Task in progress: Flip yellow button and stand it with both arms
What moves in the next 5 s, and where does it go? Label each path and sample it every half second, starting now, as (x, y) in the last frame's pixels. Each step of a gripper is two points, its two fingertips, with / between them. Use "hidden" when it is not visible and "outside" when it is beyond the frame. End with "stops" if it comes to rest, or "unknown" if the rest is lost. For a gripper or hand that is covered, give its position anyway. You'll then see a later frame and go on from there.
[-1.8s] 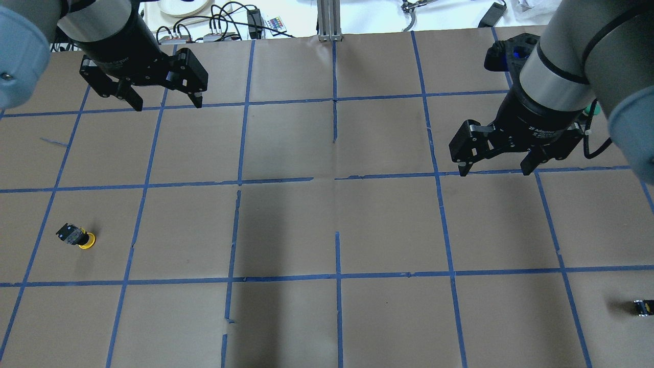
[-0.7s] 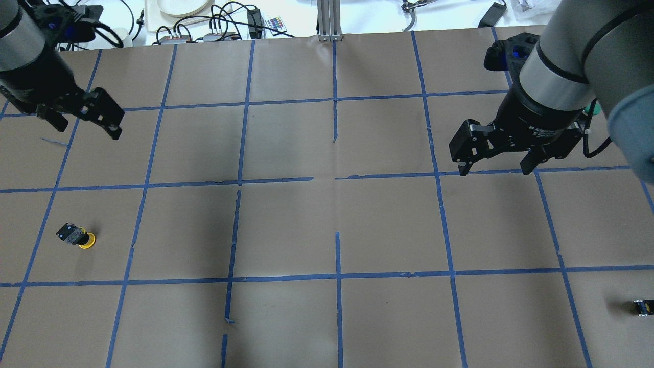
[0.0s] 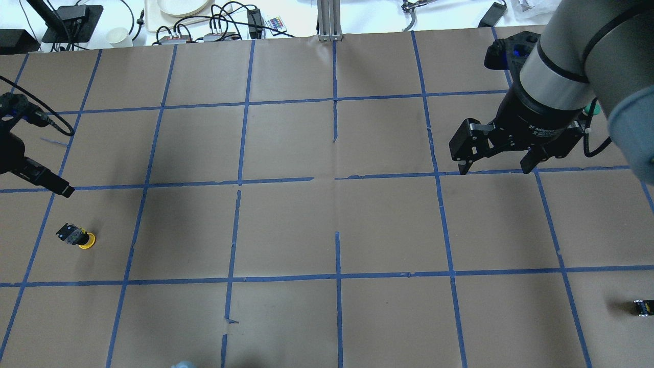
yellow push button: (77, 237) (77, 237) (77, 237) (77, 237) (77, 237) (77, 237) (77, 237) (78, 232) (89, 212) (130, 169) (207, 129)
robot's left gripper: (36, 177)/(69, 194) (45, 207)/(67, 228) (52, 210)/(71, 233) (54, 222)/(74, 243) (54, 225)/(74, 244) (60, 224)/(77, 240) (68, 226)/(75, 234) (64, 224)/(71, 232) (71, 202)/(77, 209) (109, 156)/(113, 158) (196, 121)/(199, 114)
robot's right gripper: (464, 170)/(522, 170) (464, 170)/(521, 169) (463, 169)/(521, 169) (463, 170)/(521, 169) (463, 169)/(521, 169) (463, 167)/(521, 167) (464, 168)/(522, 168) (466, 165)/(524, 165) (470, 162)/(528, 166) (470, 152)/(522, 176) (437, 95)/(466, 148)

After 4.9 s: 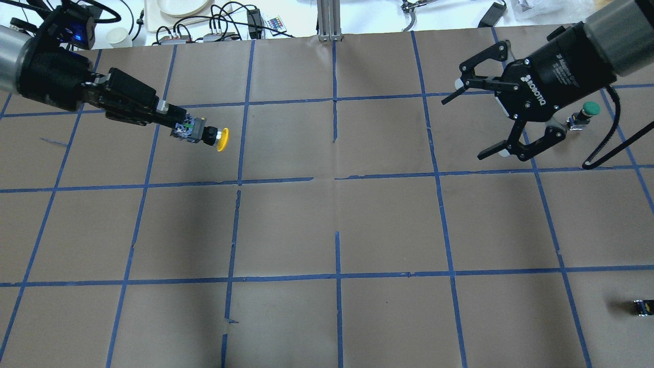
yellow push button: (200, 133) (245, 105) (289, 78) (325, 56) (335, 53) (339, 51) (339, 51) (339, 49) (340, 46) (343, 43) (399, 36)
robot's left gripper: (183, 124)/(186, 118) (235, 103)/(235, 90) (276, 76)/(275, 60) (309, 57)/(307, 40) (315, 56)/(314, 38) (316, 55)/(314, 38) (316, 55)/(314, 38) (316, 55)/(314, 38) (315, 55)/(314, 37) (307, 67)/(303, 22) (265, 74)/(263, 21)
robot's right gripper: (443, 105)/(476, 155) (419, 60)/(432, 116) (404, 36)/(408, 93) (378, 32)/(382, 91) (364, 27)/(368, 88) (362, 21)/(363, 81) (358, 19)/(359, 75) (355, 26)/(355, 70) (351, 35)/(351, 61) (357, 32)/(357, 58) (415, 22)/(414, 47)

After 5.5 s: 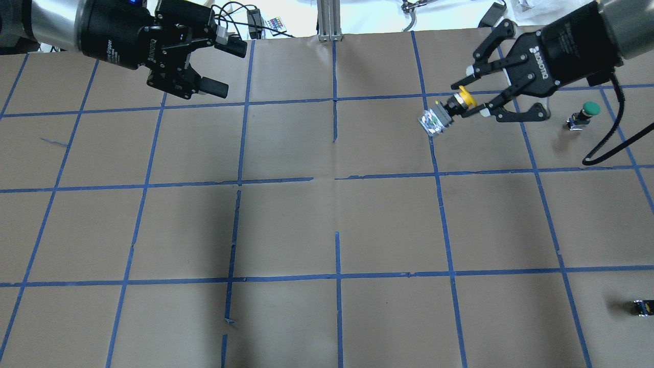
yellow push button: (447, 111) (516, 161) (552, 175) (584, 186) (617, 196) (618, 200) (616, 203) stops
robot's left gripper: (231, 91)/(248, 53) (208, 109)/(244, 92) (184, 113)/(232, 107) (157, 112)/(208, 108) (151, 110)/(203, 107) (161, 104)/(216, 103) (162, 102)/(217, 101) (164, 103)/(218, 102) (164, 101)/(218, 100) (161, 101)/(216, 100) (139, 104)/(193, 100)
robot's right gripper: (453, 90)/(462, 114) (511, 145)/(531, 158) (574, 163)/(593, 169) (600, 177)/(617, 179) (619, 188)/(635, 188) (618, 189)/(632, 189) (614, 193)/(629, 193) (615, 193)/(633, 193) (619, 191)/(644, 191) (635, 183)/outside (591, 143)/(644, 150)

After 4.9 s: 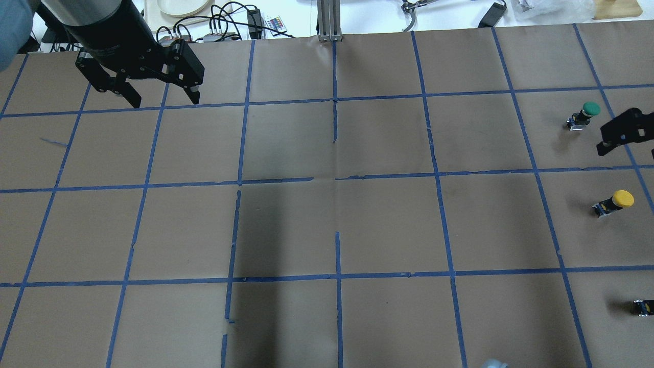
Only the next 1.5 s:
robot's right gripper: (602, 151)/outside (509, 137)/(569, 147) (458, 157)/(517, 164) (474, 151)/(534, 159)

